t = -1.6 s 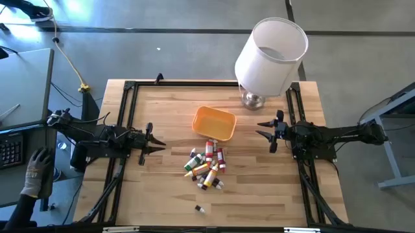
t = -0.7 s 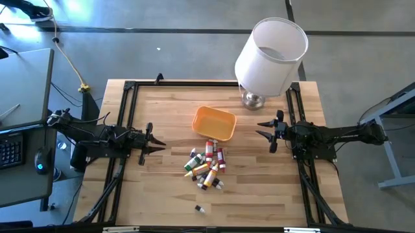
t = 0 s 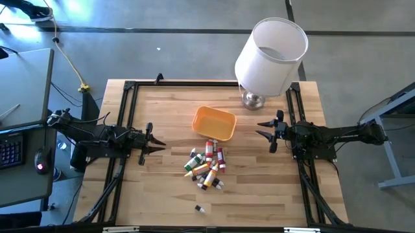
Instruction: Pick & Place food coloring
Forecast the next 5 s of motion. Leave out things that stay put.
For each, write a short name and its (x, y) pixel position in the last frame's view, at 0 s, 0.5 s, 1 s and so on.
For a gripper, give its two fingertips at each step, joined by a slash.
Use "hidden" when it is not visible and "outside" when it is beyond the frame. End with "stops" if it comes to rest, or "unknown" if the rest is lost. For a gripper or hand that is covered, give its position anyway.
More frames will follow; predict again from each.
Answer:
robot's left gripper: (166, 146)/(166, 149) (166, 146)/(166, 149) (166, 146)/(166, 149) (166, 146)/(166, 149) (166, 146)/(166, 149) (166, 146)/(166, 149) (166, 146)/(166, 149) (167, 142)/(166, 145) (163, 142)/(163, 145) (163, 132)/(163, 135) (161, 124)/(162, 127)

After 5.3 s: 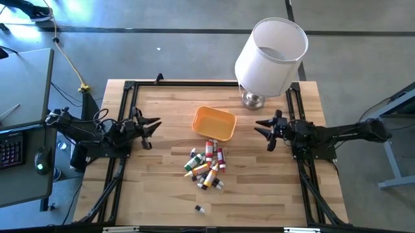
robot's left gripper: (162, 120)/(162, 123) (167, 122)/(168, 127) (168, 123)/(170, 130) stops
robot's right gripper: (254, 128)/(255, 123) (238, 129)/(240, 124) (228, 157)/(231, 153) (225, 170)/(229, 167) (222, 165)/(227, 162) (221, 163)/(225, 161) (220, 161)/(224, 158) (228, 166)/(232, 163) (236, 167)/(239, 163) stops

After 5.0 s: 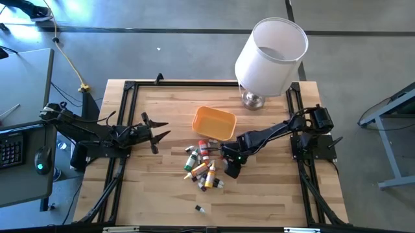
dark red food coloring bottle: (225, 162) (224, 161) (223, 160) (219, 155) (214, 149) (213, 147) (210, 147) stops
robot's left gripper: (169, 125)/(171, 131) (169, 125)/(171, 131) (169, 125)/(171, 131) (169, 125)/(171, 131) (169, 125)/(171, 131) (171, 129)/(172, 136) (191, 136)/(192, 143) (215, 150)/(213, 157) (218, 145)/(217, 151) (215, 145)/(214, 152) (216, 149)/(215, 156)
robot's right gripper: (236, 167)/(239, 163) (236, 166)/(238, 161) (235, 166)/(237, 162) (238, 163)/(240, 158) (253, 146)/(255, 141) (254, 147)/(255, 142) (239, 150)/(240, 145) (233, 153)/(234, 148) (229, 154)/(230, 149) (226, 154)/(227, 149) (223, 154)/(224, 148)

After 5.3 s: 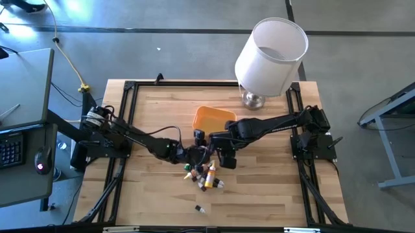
dark red food coloring bottle: (209, 148) (207, 141) hidden hidden hidden (221, 120) (218, 122) (218, 122) (221, 121) (223, 116) hidden
robot's left gripper: (214, 143)/(214, 150) (200, 125)/(201, 133) (184, 113)/(187, 120) (183, 114)/(186, 122) stops
robot's right gripper: (225, 151)/(225, 145) (229, 140)/(230, 135) (235, 121)/(237, 116) (236, 120)/(238, 116) (234, 118)/(236, 114) (234, 117)/(237, 112) (213, 123)/(213, 117) (213, 123)/(213, 118) (214, 123)/(214, 118) (213, 121)/(213, 116) (210, 112)/(210, 107)

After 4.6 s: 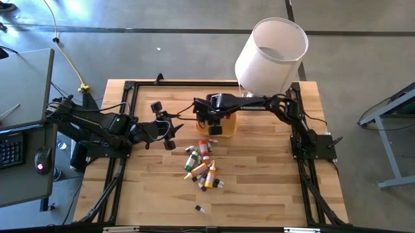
dark red food coloring bottle: (223, 115) hidden (229, 110) (230, 110) (231, 111) (230, 114) stops
small black-capped bottle: (202, 187) (202, 187) (202, 187) (202, 187) (202, 187) (202, 187) (202, 187) (202, 187) (200, 187) (194, 184) (188, 182)
robot's right gripper: (212, 119)/(212, 114) (207, 113)/(208, 108) (221, 110)/(223, 106) (225, 110)/(227, 107) (225, 110)/(228, 106) (226, 109)/(229, 105) (225, 108)/(228, 103) (217, 157)/(215, 150) (212, 173)/(209, 168) stops

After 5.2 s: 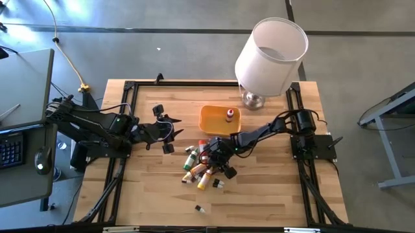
yellow food coloring bottle: (205, 179) (205, 179) (205, 180) (206, 181) (206, 182) (204, 179) (219, 138) (228, 129) (234, 124) stops
robot's right gripper: (212, 174)/(208, 170) (211, 177)/(207, 172) (212, 178)/(207, 173) (212, 180)/(208, 176) (213, 180)/(209, 176) (211, 177)/(208, 173) (228, 139)/(227, 134) (239, 120)/(236, 117) stops

